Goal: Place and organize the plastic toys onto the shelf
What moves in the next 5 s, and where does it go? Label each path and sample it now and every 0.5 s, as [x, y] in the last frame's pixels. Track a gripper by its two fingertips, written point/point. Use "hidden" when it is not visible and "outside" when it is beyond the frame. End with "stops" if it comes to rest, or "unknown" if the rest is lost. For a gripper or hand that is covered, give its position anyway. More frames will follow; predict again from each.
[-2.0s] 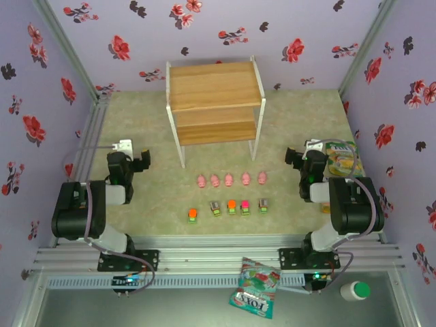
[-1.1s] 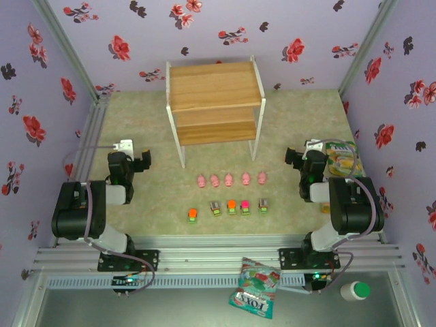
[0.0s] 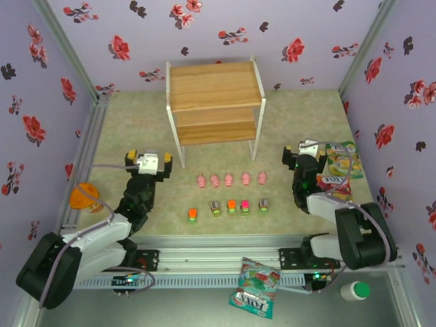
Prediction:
robot's left gripper: [137, 150]/[164, 152] [155, 149]/[183, 151] [156, 161]/[183, 164] [162, 166]/[187, 169] [166, 168]/[192, 172] [167, 171]/[193, 175] [169, 170]/[195, 175] stops
robot's right gripper: [292, 147]/[317, 151] [295, 146]/[321, 156] [266, 173]/[293, 175] [254, 192]/[279, 193] [257, 201]/[278, 202] [259, 205]/[277, 206] [258, 207]/[273, 208] [260, 208]/[272, 209] [259, 209]/[270, 210] stops

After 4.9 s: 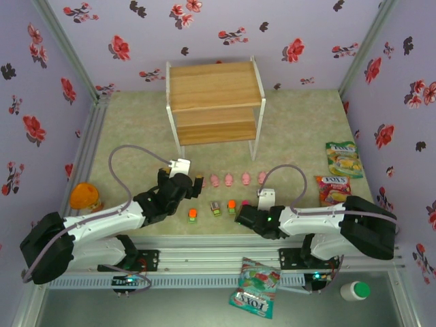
robot's left gripper: [172, 170]/[197, 176] [174, 170]/[199, 176] [177, 171]/[202, 178] [181, 172]/[205, 180] stops
robot's right gripper: [260, 209]/[267, 209] [259, 207]/[266, 207] [254, 189]/[260, 189] [250, 162]/[256, 162] [245, 141]/[251, 141] [241, 135]/[248, 135] [241, 133]/[247, 133] [243, 130]/[249, 131] stops

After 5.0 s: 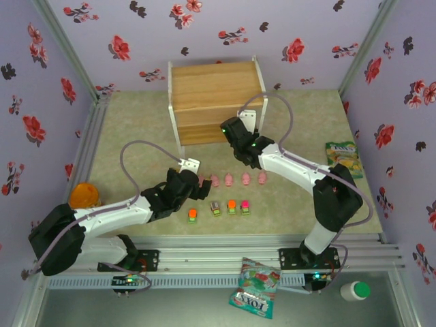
robot's right gripper: [242, 131]/[251, 132] [241, 130]/[251, 131] [236, 131]/[247, 131] [230, 144]/[241, 144] [238, 170]/[249, 169] [247, 189]/[257, 188] [244, 203]/[254, 202] [242, 209]/[253, 208] stops

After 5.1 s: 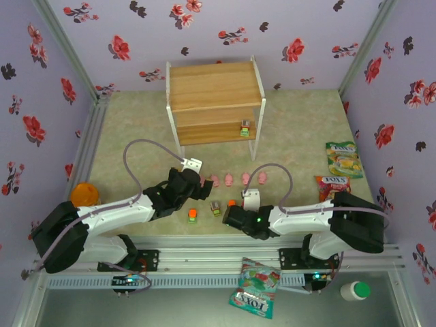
robot's right gripper: [243, 211]/[252, 211] [242, 210]/[251, 210] [242, 211]/[251, 210] [243, 211]/[250, 210] [244, 205]/[251, 204] [244, 190]/[250, 190] [241, 166]/[247, 166] [235, 148]/[242, 148] [231, 137]/[237, 137] [228, 136]/[234, 136] [228, 134]/[234, 134]

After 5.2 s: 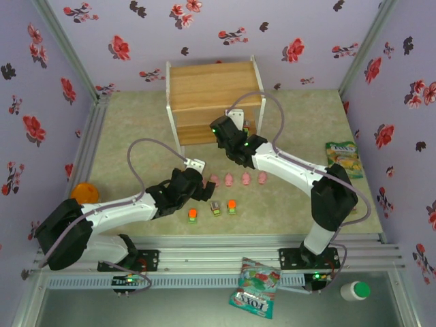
robot's right gripper: [228, 132]/[234, 132] [229, 132]/[235, 132] [231, 131]/[238, 131] [231, 131]/[238, 132] [231, 133]/[238, 133] [230, 133]/[238, 133] [229, 134]/[239, 134] [231, 135]/[240, 135] [227, 134]/[236, 134] [226, 144]/[236, 143] [229, 165]/[239, 164]

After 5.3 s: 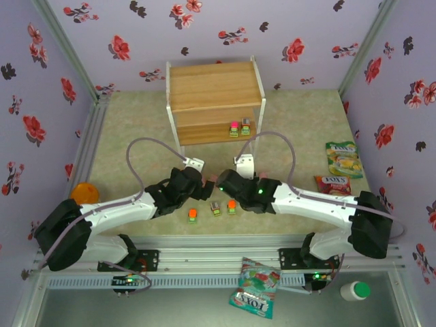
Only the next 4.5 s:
robot's right gripper: [236, 176]/[246, 175] [233, 193]/[243, 193] [228, 202]/[240, 202] [227, 207]/[238, 207] [227, 209]/[238, 209] [228, 211]/[238, 211] [228, 211]/[238, 211] stops

